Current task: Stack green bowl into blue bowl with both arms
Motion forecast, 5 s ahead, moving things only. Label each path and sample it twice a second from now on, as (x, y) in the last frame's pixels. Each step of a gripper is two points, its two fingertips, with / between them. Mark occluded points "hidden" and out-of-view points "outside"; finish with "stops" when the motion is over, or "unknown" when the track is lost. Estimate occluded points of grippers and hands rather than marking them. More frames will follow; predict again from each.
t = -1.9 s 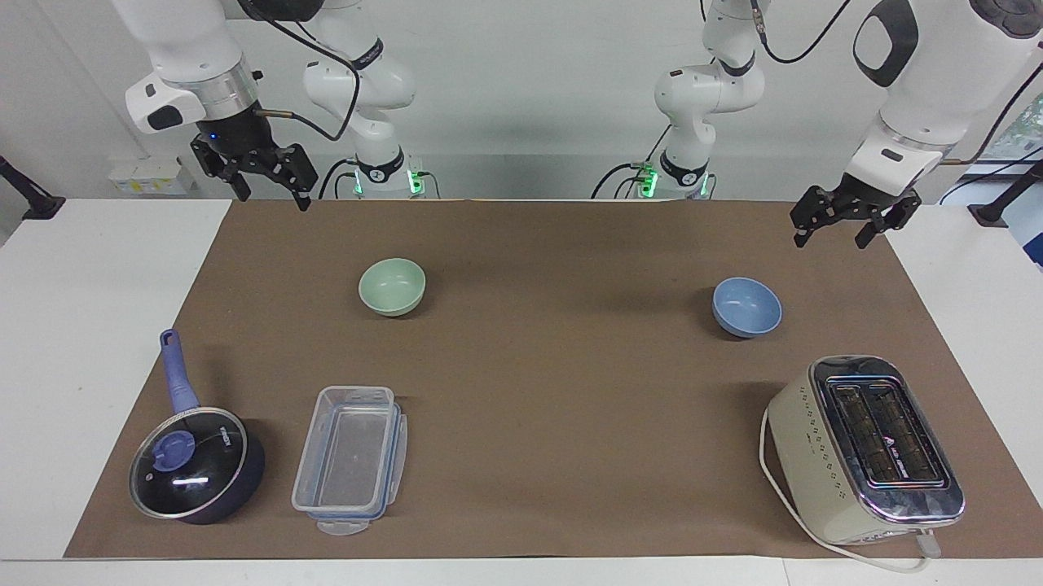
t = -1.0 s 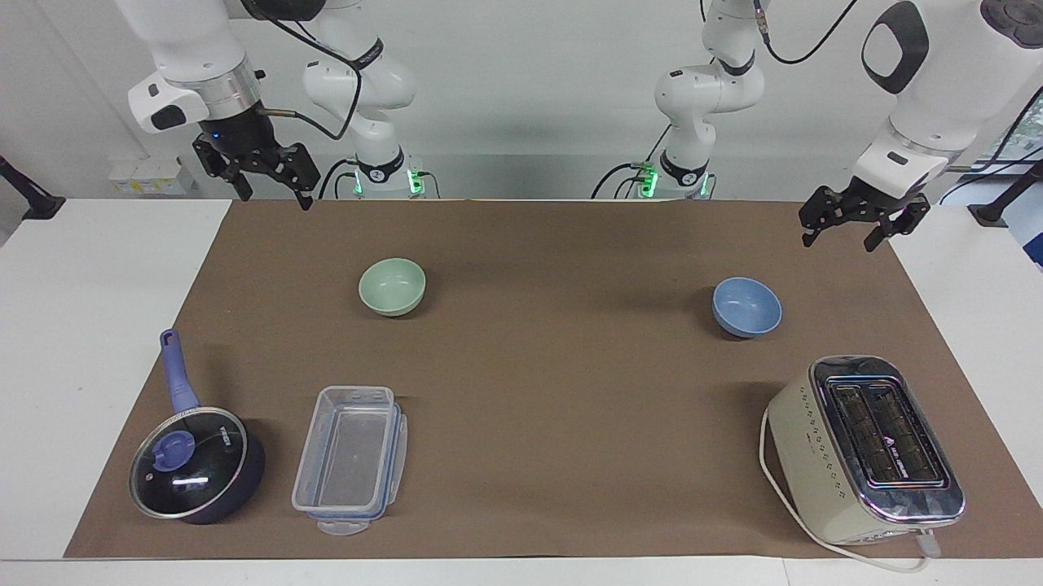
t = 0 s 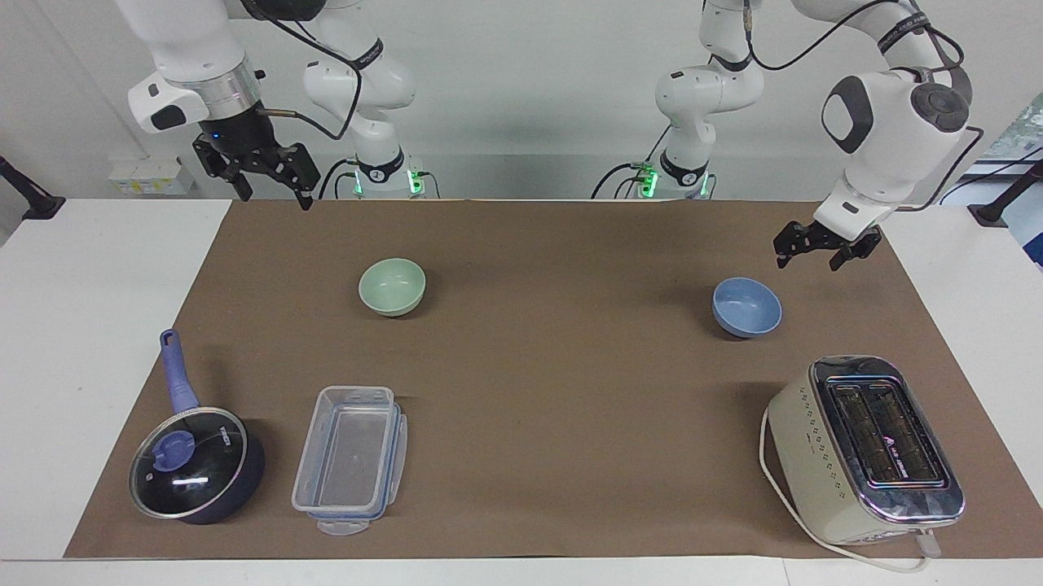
blue bowl: (746, 308) (746, 308) (746, 308) (740, 295) (738, 295) (751, 282) (767, 261) (734, 259) (647, 257) (587, 261) (560, 269)
robot's left gripper: (782, 265)/(830, 266) (760, 280)/(805, 282) (745, 289)/(787, 290) (743, 299)/(765, 300) (754, 298)/(760, 298) (775, 283)/(778, 283) (796, 260)/(799, 260) (763, 259)/(766, 260) (677, 258)/(680, 258) (606, 264)/(608, 264) (579, 265)/(585, 265)

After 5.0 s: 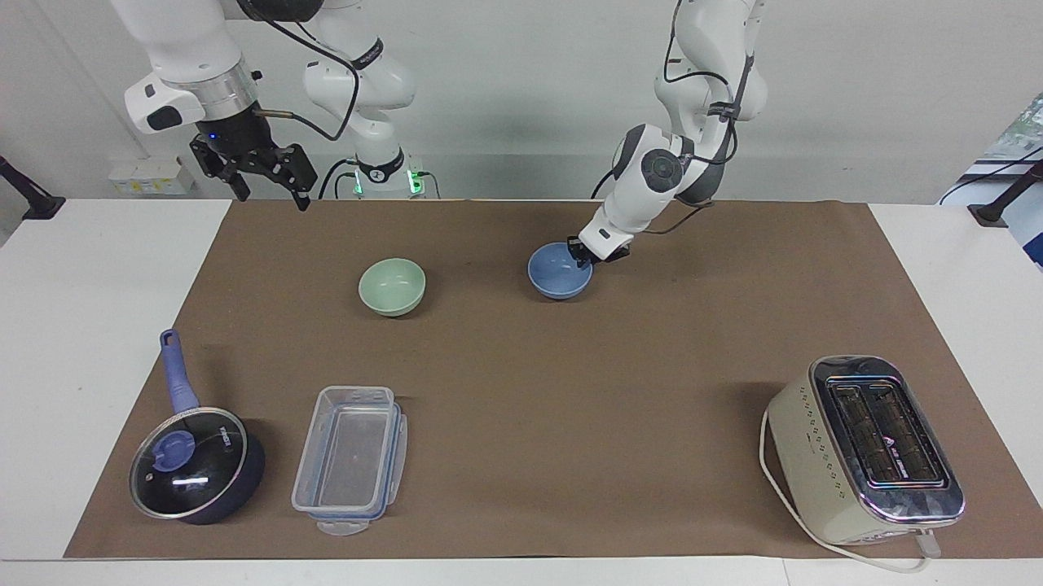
green bowl: (391, 286) (391, 286) (391, 286) (391, 286) (391, 286) (391, 286) (391, 286) (393, 286) (410, 278) (474, 251) (531, 242)
robot's left gripper: (577, 265)/(585, 265) (576, 257)/(614, 259) (645, 265)/(688, 268) (746, 261)/(797, 264) (786, 238)/(842, 240) (790, 232)/(846, 234) stops
robot's right gripper: (247, 197)/(303, 206) (247, 197)/(303, 206) (251, 200)/(307, 207) (273, 235)/(325, 238) (315, 283)/(360, 284) (332, 290)/(375, 286) (340, 297)/(379, 290) (355, 298)/(374, 294) (378, 288)/(380, 288) (445, 259)/(447, 258) (501, 249)/(502, 248)

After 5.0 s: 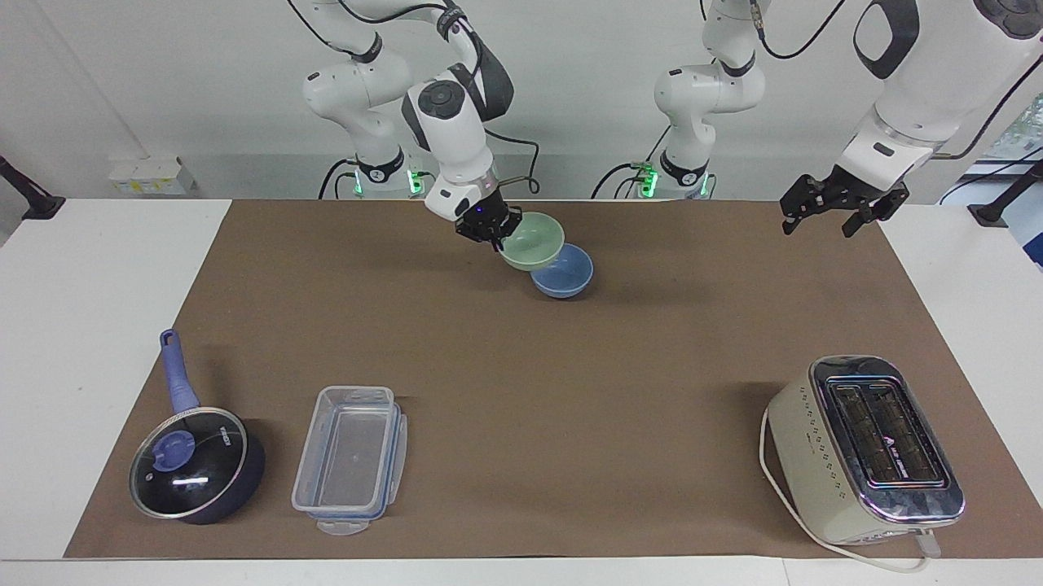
green bowl: (530, 241) (547, 249) (556, 255) (559, 259) stops
robot's right gripper: (497, 249)/(499, 248) (517, 256)/(518, 255) (526, 258)/(528, 257) (529, 267)/(530, 266) (528, 267)/(531, 267) (527, 267)/(538, 266) (530, 264)/(543, 262) (471, 264)/(507, 262) (366, 264)/(412, 267) (270, 224)/(323, 232) (230, 194)/(287, 205)

